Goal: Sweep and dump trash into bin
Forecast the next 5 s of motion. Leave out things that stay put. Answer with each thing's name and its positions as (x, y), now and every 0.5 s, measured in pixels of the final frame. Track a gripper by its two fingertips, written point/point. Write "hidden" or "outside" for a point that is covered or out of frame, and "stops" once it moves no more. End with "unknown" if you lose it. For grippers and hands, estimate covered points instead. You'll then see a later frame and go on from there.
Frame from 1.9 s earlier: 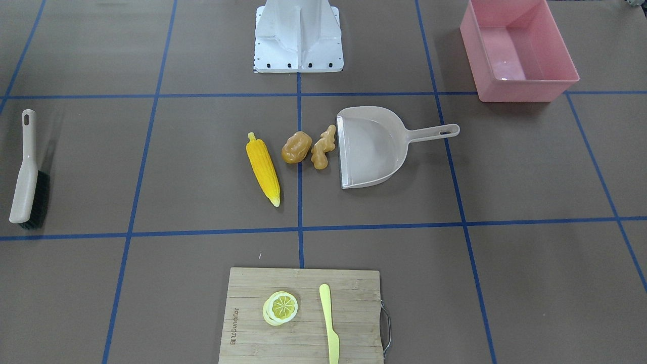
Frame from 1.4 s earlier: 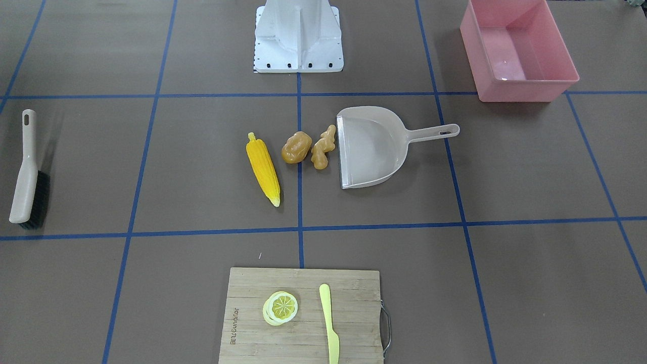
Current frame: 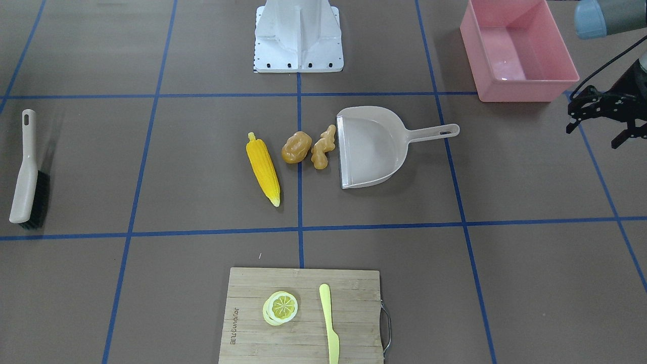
robot's left gripper: (611, 145)/(569, 131) (558, 140)/(522, 120) (510, 123)/(482, 97) (476, 141)/(459, 113) (480, 150)/(470, 123) (475, 150)/(461, 123) (452, 144)/(440, 116) (447, 148)/(435, 121) (439, 156)/(427, 128) stops
robot's right gripper: outside outside outside (33, 125)/outside (49, 128)/(14, 132) (64, 128)/(29, 134) (57, 119)/(23, 124) (52, 122)/(17, 128) (40, 133)/(3, 141) (43, 140)/(5, 147) (51, 139)/(14, 147)

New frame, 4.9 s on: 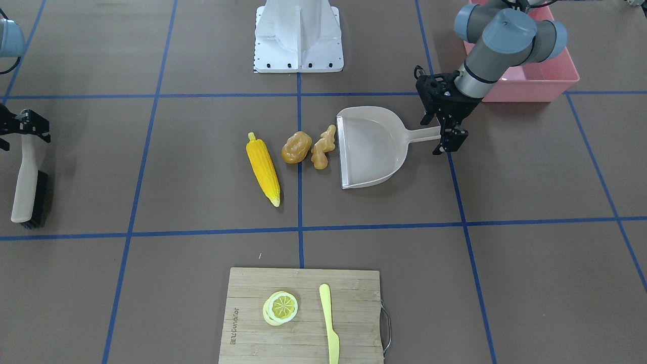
white hand brush: (28, 177) (29, 177) (30, 179) (32, 183) (61, 183) (120, 175) (179, 158) (217, 146) (234, 141) (252, 147) (270, 151)
yellow corn cob: (264, 169) (264, 169) (264, 169) (264, 169) (264, 169) (264, 169) (264, 169) (264, 169) (265, 169) (275, 168) (287, 167)
robot's right gripper: (49, 140)/(11, 148) (49, 138)/(22, 143) (45, 132)/(26, 135) (41, 130)/(30, 132) (67, 130)/(54, 132) (132, 122)/(120, 126) (189, 106)/(178, 108) (226, 91)/(216, 92) (234, 94)/(225, 96) (252, 105)/(243, 106) (273, 108)/(264, 109)

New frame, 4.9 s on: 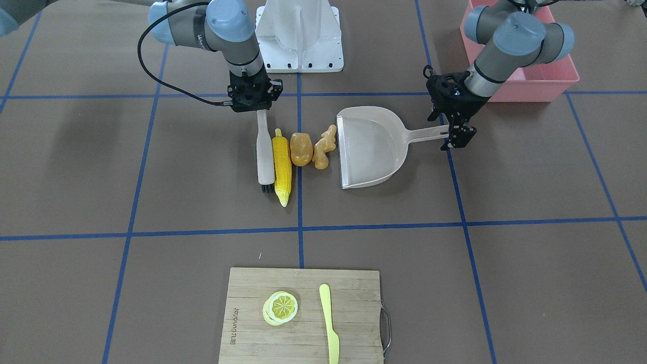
white hand brush: (265, 152) (284, 150) (301, 148) (319, 146) (339, 146) (346, 138) (344, 132) (336, 129) (328, 125) (315, 137) (297, 142)
yellow corn cob: (282, 168) (301, 167) (318, 167) (337, 166) (358, 165) stops
brown potato: (301, 149) (320, 149) (337, 148) (357, 148) (383, 153) (388, 156) stops
ginger root: (325, 148) (340, 144) (354, 140) (368, 135) (379, 129) stops
robot's right gripper: (268, 108)/(259, 109) (289, 108)/(280, 109) (303, 105)/(294, 106) (323, 105)/(314, 106) (342, 103)/(333, 105) (351, 95)/(342, 97) (357, 87)/(348, 89) (350, 86)/(341, 87) (336, 80)/(327, 81) (319, 90)/(310, 92) (298, 98)/(289, 100)

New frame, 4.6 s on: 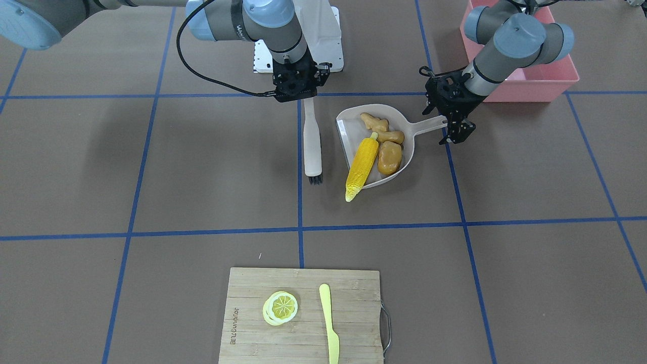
white hand brush: (312, 141) (293, 143) (274, 145) (257, 146) (239, 146) (234, 148) (234, 150) (235, 151) (235, 151) (234, 151) (226, 156)
yellow corn cob: (362, 166) (362, 166) (362, 166) (362, 166) (362, 166) (362, 166) (362, 166) (362, 166) (362, 166) (361, 166) (343, 176)
robot's right gripper: (315, 94)/(305, 95) (294, 97)/(284, 99) (267, 94)/(257, 96) (240, 94)/(229, 96) (232, 96)/(222, 98) (228, 101)/(217, 104) (227, 103)/(216, 106) (228, 102)/(218, 105) (229, 102)/(218, 104) (227, 102)/(217, 105) (224, 105)/(213, 107)

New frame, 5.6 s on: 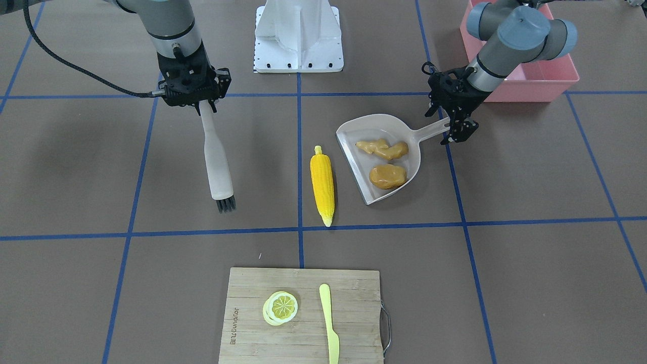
white hand brush: (216, 161) (219, 157) (224, 154) (250, 162) (275, 169) (298, 174) (317, 170) (331, 159) (341, 151) (343, 148) (345, 145)
yellow corn cob: (322, 186) (325, 186) (327, 185) (324, 186) (323, 186) (326, 185) (336, 183) (352, 181) (363, 178) (367, 175) (372, 172)
robot's left gripper: (441, 143)/(428, 119) (439, 141)/(429, 123) (434, 136)/(432, 132) stops
robot's right gripper: (214, 111)/(203, 114) (210, 111)/(199, 113) (214, 98)/(204, 101) (235, 104)/(225, 106) (263, 111)/(253, 113) (291, 122)/(281, 124) (308, 114)/(298, 116) (320, 106)/(310, 108) (333, 96)/(324, 100) (345, 88)/(336, 92) (338, 89)/(329, 92)

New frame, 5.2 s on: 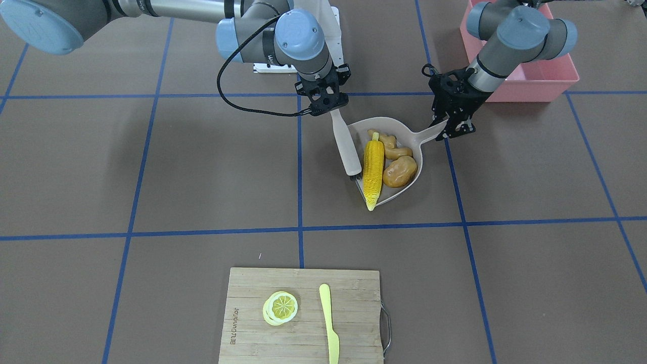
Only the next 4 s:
white hand brush: (346, 144) (331, 150) (311, 157) (235, 167) (160, 178) (84, 183) (29, 181) (21, 182) (13, 183)
white dustpan: (390, 156) (388, 155) (387, 153) (403, 146) (420, 140) (441, 132) (468, 121) (491, 106) (515, 92)
yellow corn cob: (373, 171) (371, 170) (371, 169) (392, 163) (412, 157) (437, 148) (466, 136) (490, 122) (514, 107)
brown potato: (399, 172) (398, 171) (398, 169) (419, 160) (440, 152) (465, 143) (493, 131) (517, 117) (540, 102)
ginger root: (390, 147) (388, 146) (388, 144) (403, 136) (418, 128) (438, 120) (466, 111) (489, 98) (513, 85)
robot's left gripper: (434, 135)/(434, 135) (432, 133)/(432, 133) (430, 132)/(430, 132) (434, 129)/(434, 129) (455, 116)/(454, 115) (480, 99)/(480, 98) (505, 85)/(504, 85) (521, 71)/(521, 71) (542, 60)/(541, 59)
robot's right gripper: (334, 91)/(325, 94) (322, 101)/(313, 104) (307, 102)/(298, 105) (269, 98)/(259, 101) (187, 120)/(175, 122) (95, 130)/(83, 132) (41, 123)/(28, 124) (31, 127)/(19, 127) (29, 132)/(18, 133)

